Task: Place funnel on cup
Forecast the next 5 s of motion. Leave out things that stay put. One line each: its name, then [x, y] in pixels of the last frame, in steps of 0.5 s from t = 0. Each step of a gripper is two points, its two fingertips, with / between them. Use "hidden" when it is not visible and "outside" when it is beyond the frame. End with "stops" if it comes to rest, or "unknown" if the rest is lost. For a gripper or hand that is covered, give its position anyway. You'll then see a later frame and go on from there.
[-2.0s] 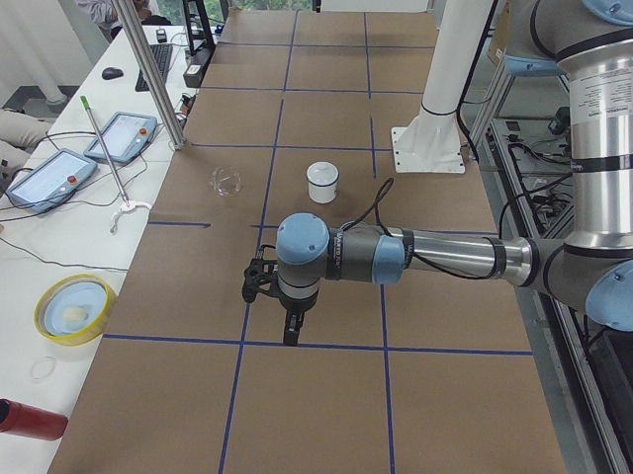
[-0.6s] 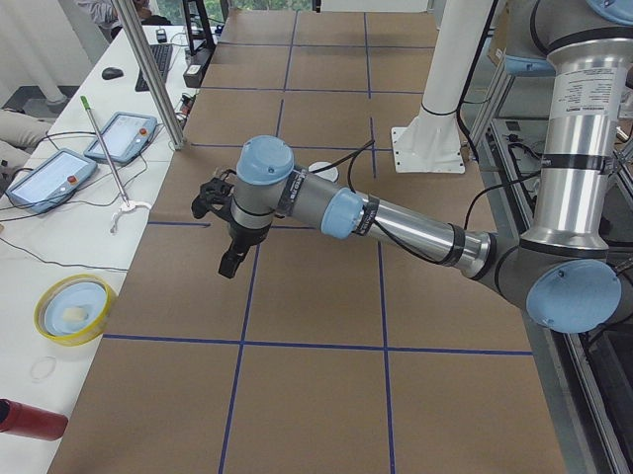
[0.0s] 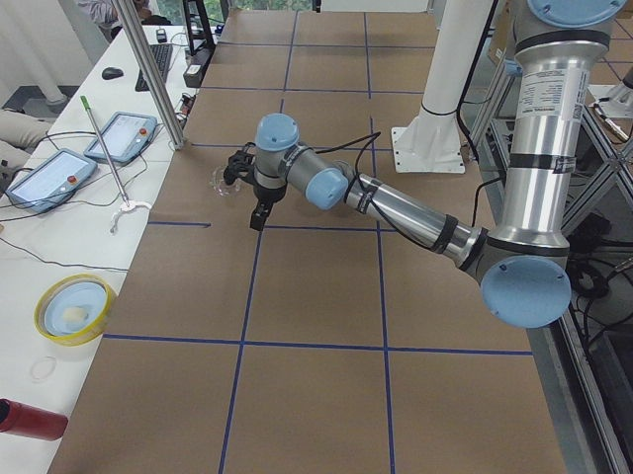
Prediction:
white round lid: hidden [322, 172] [322, 172] [322, 172] [322, 172] [322, 172] [322, 172] [327, 177] [332, 182] [336, 200] [338, 212]
robot's left gripper: [258, 230]/[272, 204] [297, 194]/[301, 171] [317, 170]/[316, 150] [320, 171]/[318, 154] [322, 172]/[320, 156] [323, 172]/[322, 158] [323, 168]/[322, 161] [321, 151]/[321, 144] [332, 170]/[333, 162] [335, 199]/[337, 191] [341, 215]/[342, 207]

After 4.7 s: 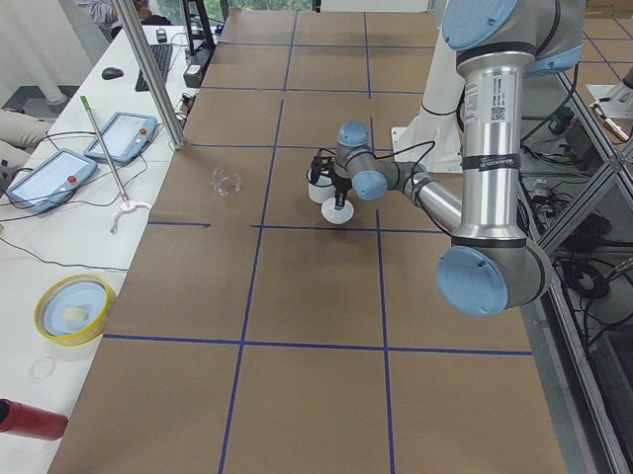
clear glass funnel: [226, 182] [226, 182] [226, 182] [226, 182] [226, 182] [226, 182] [226, 182] [226, 180] [226, 165] [227, 151] [233, 139]
robot's left gripper: [338, 208]/[339, 200] [342, 217]/[343, 209] [342, 217]/[343, 208] [322, 205]/[325, 182] [288, 181]/[284, 156] [249, 170]/[238, 146] [228, 179]/[216, 157] [227, 180]/[217, 161] [220, 168]/[220, 167] [222, 136]/[222, 135] [248, 112]/[248, 111]

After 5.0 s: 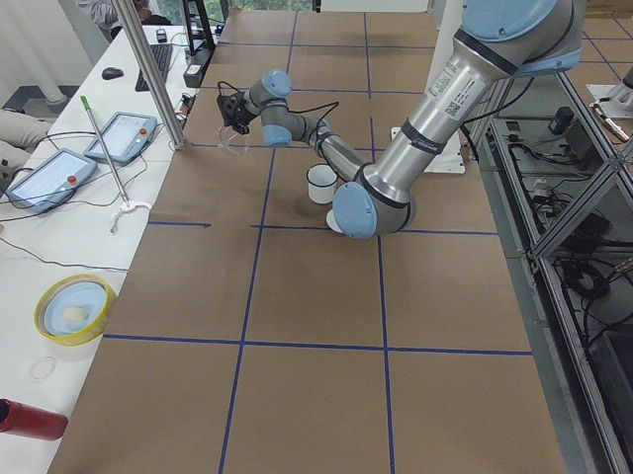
clear glass funnel: [233, 139] [266, 144] [298, 149] [317, 156] [319, 164] [321, 169] stops
robot's left gripper: [248, 112]/[248, 111] [284, 117]/[284, 116] [310, 138]/[309, 138] [316, 151]/[316, 151] [319, 160]/[319, 159] [320, 164]/[320, 163] [320, 162]/[321, 153] [294, 186]/[303, 167] [273, 263]/[288, 239] [297, 335]/[307, 301] [304, 356]/[310, 319]

